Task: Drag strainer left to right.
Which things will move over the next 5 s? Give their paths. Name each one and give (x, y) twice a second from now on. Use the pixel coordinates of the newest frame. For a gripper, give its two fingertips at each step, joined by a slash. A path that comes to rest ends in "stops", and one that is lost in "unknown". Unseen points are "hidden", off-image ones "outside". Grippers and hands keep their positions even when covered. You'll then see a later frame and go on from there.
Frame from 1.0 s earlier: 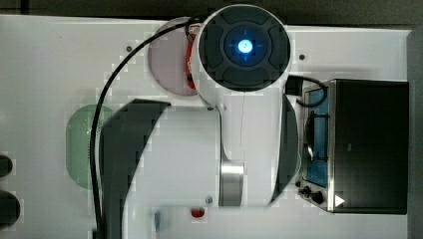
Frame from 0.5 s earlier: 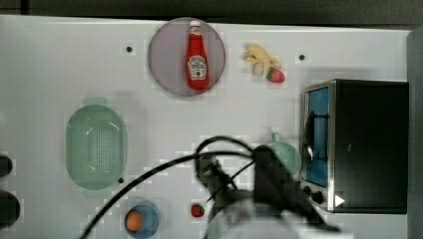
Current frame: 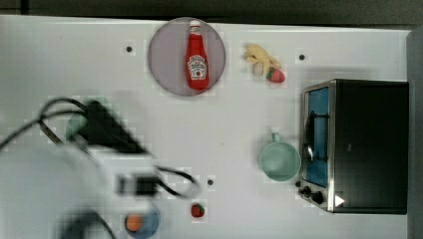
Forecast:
green oval strainer: (96, 147) (96, 147) (96, 147) (96, 147) (96, 147) (105, 145) (122, 143) (152, 140) (180, 141) (209, 141) (231, 145)
gripper: (146, 177)/(113, 141) (81, 183)/(64, 154) (78, 180)/(70, 149) (98, 168)/(98, 141) (117, 167)/(118, 141) (124, 168)/(125, 142) (145, 158)/(148, 132) (174, 152)/(177, 127) (200, 153)/(203, 127) (226, 153)/(228, 127) (249, 157)/(251, 131)

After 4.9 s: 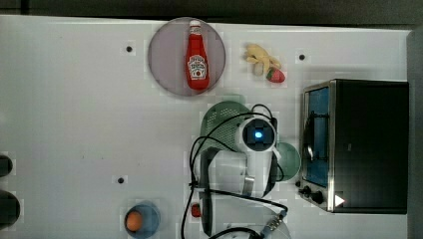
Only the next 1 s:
gripper: (244, 157)/(247, 131) (243, 155)/(239, 129) (242, 159)/(225, 130)

